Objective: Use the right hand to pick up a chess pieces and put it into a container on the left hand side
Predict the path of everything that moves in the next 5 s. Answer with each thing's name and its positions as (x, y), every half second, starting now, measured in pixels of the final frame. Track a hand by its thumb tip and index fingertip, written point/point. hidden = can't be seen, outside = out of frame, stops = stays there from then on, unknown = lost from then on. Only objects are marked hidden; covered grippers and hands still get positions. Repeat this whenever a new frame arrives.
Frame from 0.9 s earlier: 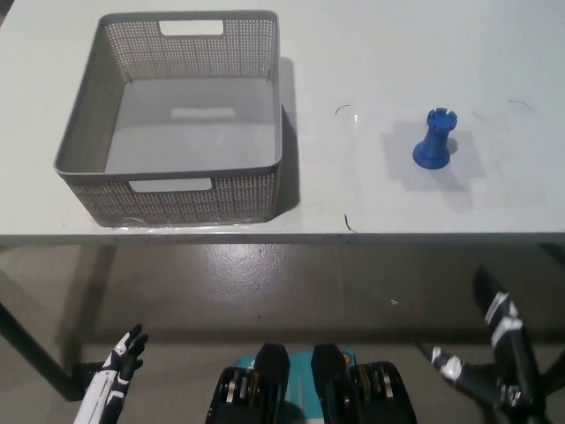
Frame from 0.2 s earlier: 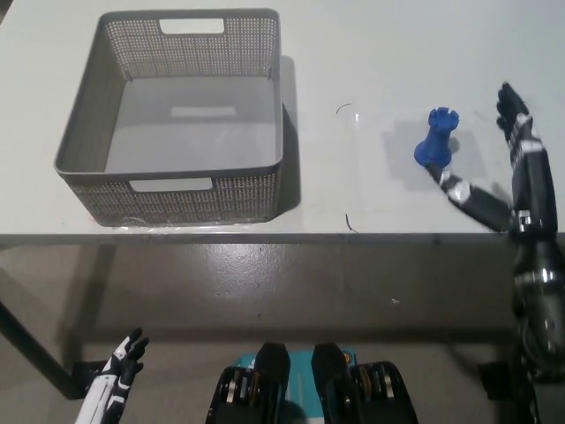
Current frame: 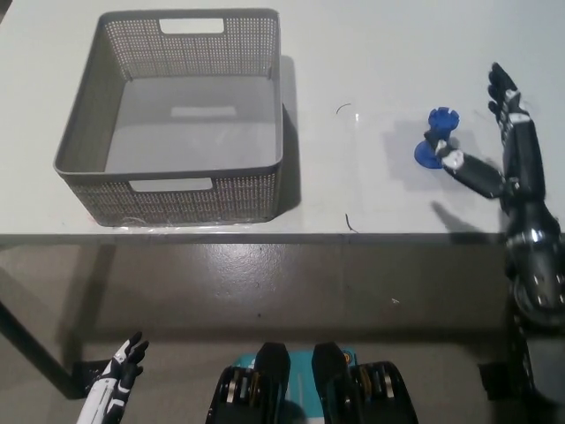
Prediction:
blue rook chess piece: (436, 140) (436, 140) (436, 140) (436, 140) (436, 140) (436, 140) (436, 140) (457, 150) (460, 148) (410, 11) (263, 4)
left robot hand: (141, 355)/(139, 333) (141, 356)/(139, 335) (139, 355)/(137, 335) (142, 353)/(140, 333) (144, 350)/(142, 328) (145, 344)/(144, 323) (148, 337)/(147, 315) (152, 321)/(151, 299) (152, 316)/(151, 294) (152, 316)/(151, 295) (154, 322)/(154, 299)
right robot hand: (426, 133)/(495, 64) (412, 120)/(468, 78) (424, 123)/(473, 94) (423, 122)/(472, 96) (421, 119)/(468, 95) (417, 120)/(464, 96) (419, 120)/(461, 97) (436, 138)/(437, 113) (441, 125)/(448, 102) (386, 3)/(402, 0) (237, 0)/(247, 0)

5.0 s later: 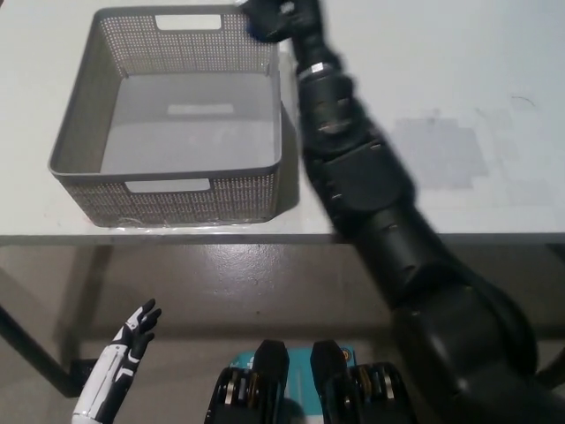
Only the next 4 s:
blue rook chess piece: (263, 4) (179, 75) (193, 106) (155, 159) (137, 185) stops
left robot hand: (154, 322)/(154, 299) (163, 321)/(162, 299) (169, 320)/(169, 299) (173, 317)/(174, 296) (175, 317)/(176, 296) (175, 320)/(176, 299) (171, 319)/(171, 298) (164, 323)/(163, 302) (160, 328)/(158, 307)
right robot hand: (237, 0)/(247, 0) (151, 57)/(155, 8) (160, 75)/(184, 30) (157, 91)/(194, 31) (188, 70)/(237, 13) (287, 119)/(342, 49) (389, 270)/(447, 191) (416, 359)/(472, 286) (411, 376)/(463, 307)

